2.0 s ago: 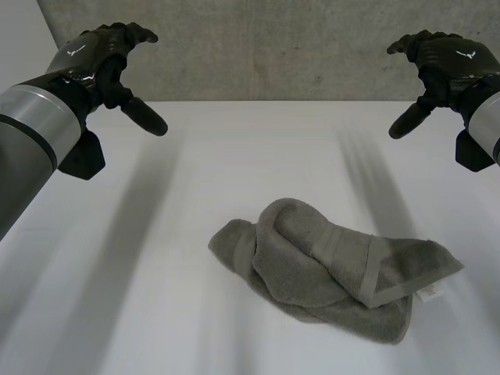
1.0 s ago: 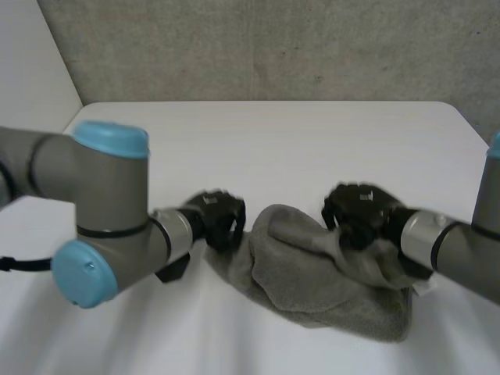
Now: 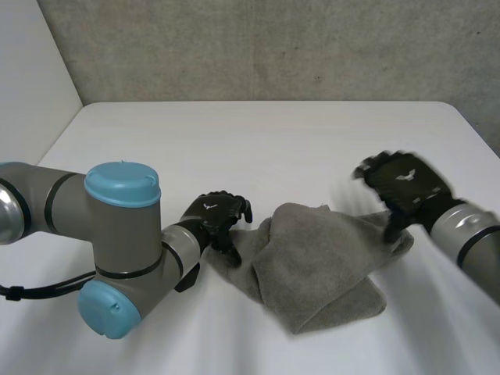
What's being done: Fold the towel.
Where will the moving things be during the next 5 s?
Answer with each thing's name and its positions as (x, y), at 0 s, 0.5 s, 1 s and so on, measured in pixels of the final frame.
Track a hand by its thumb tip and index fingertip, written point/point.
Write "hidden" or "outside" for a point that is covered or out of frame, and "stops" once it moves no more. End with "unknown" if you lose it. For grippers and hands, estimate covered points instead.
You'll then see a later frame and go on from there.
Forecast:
gray towel: (312, 263) (308, 269) (292, 228) (279, 220) (291, 246) (282, 223) (267, 185) (263, 185) (264, 182) (267, 179) (268, 174)
left robot hand: (237, 263)/(249, 220) (233, 269)/(241, 255) (210, 213)/(216, 202) (182, 195)/(190, 162) (187, 235)/(197, 188) (194, 220)/(200, 199) (177, 205)/(183, 163) (161, 241)/(175, 180) (163, 246)/(178, 197) (166, 232)/(179, 192) (169, 211)/(178, 186)
right robot hand: (388, 239)/(355, 175) (346, 258)/(324, 229) (358, 178)/(340, 149) (377, 189)/(348, 145) (381, 243)/(342, 192) (355, 217)/(333, 183) (354, 176)/(332, 127) (362, 222)/(333, 162) (352, 233)/(327, 189) (350, 216)/(333, 184) (350, 202)/(337, 178)

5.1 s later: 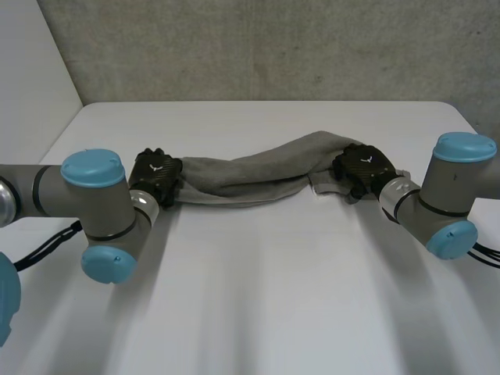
gray towel: (268, 173) (246, 162) (222, 174) (203, 169) (192, 164) (194, 173) (201, 191) (223, 220) (243, 220) (251, 223) (251, 220)
left robot hand: (170, 205)/(177, 185) (141, 148)/(146, 129) (139, 145)/(146, 123) (154, 101)/(172, 66) (150, 72)/(170, 29) (132, 88)/(147, 54) (110, 127)/(118, 105) (130, 207)/(138, 187) (127, 217)/(133, 189) (144, 245)/(148, 184) (144, 246)/(148, 184)
right robot hand: (350, 200)/(337, 177) (364, 105)/(349, 91) (362, 184)/(341, 160) (284, 190)/(274, 150) (257, 202)/(259, 154) (270, 193)/(264, 157) (291, 165)/(266, 137) (337, 248)/(305, 197) (387, 231)/(363, 177) (406, 232)/(387, 177) (401, 228)/(397, 178)

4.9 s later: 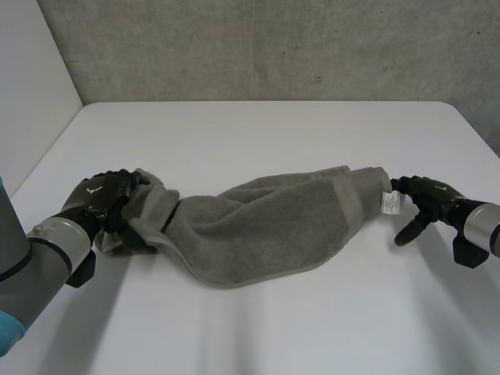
gray towel: (251, 223) (254, 208) (248, 209) (239, 213) (230, 217) (231, 217) (232, 217) (233, 217) (236, 218) (245, 211) (256, 205)
left robot hand: (144, 245)/(148, 184) (145, 250)/(150, 184) (146, 252)/(151, 185) (147, 253)/(153, 185) (148, 254)/(154, 186) (149, 260)/(157, 192) (150, 265)/(160, 199) (151, 270)/(164, 205) (162, 273)/(177, 215) (156, 236)/(164, 207) (135, 212)/(149, 190)
right robot hand: (398, 241)/(393, 184) (410, 174)/(413, 154) (395, 176)/(390, 149) (373, 194)/(356, 150) (351, 213)/(323, 151) (350, 196)/(327, 150) (349, 180)/(332, 150) (348, 165)/(337, 149) (352, 163)/(342, 147) (366, 167)/(356, 154) (410, 181)/(397, 172)

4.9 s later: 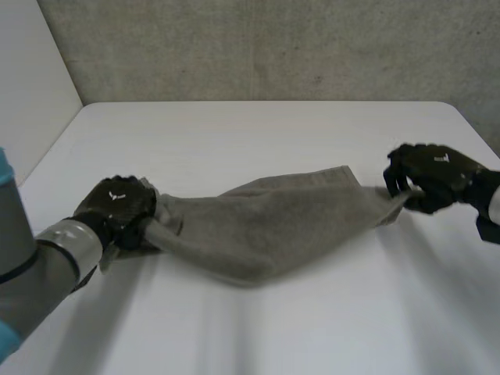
gray towel: (255, 222) (261, 136) (265, 89) (262, 184) (255, 207) (247, 204) (250, 215) (258, 220) (267, 225) (267, 228) (262, 231)
left robot hand: (138, 238)/(152, 214) (120, 109)/(134, 95) (111, 43)/(125, 33) (133, 196)/(146, 170) (132, 234)/(145, 198) (106, 207)/(117, 166) (147, 267)/(159, 227) (149, 270)/(162, 238) (150, 272)/(165, 250) (145, 285)/(165, 254) (136, 303)/(161, 252)
right robot hand: (406, 203)/(394, 194) (424, 90)/(409, 86) (434, 30)/(419, 28) (414, 159)/(403, 147) (396, 205)/(387, 195) (393, 212)/(384, 201) (392, 214)/(383, 203) (418, 213)/(406, 203) (444, 213)/(430, 203) (441, 214)/(426, 205) (418, 216)/(404, 208)

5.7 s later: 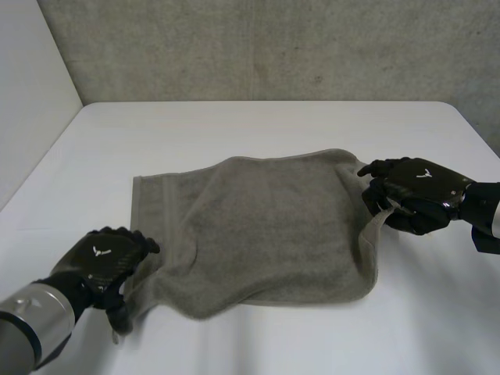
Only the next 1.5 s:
left robot hand: (123, 330)/(157, 250) (131, 341)/(151, 260) (128, 311)/(140, 234) (117, 291)/(132, 220)

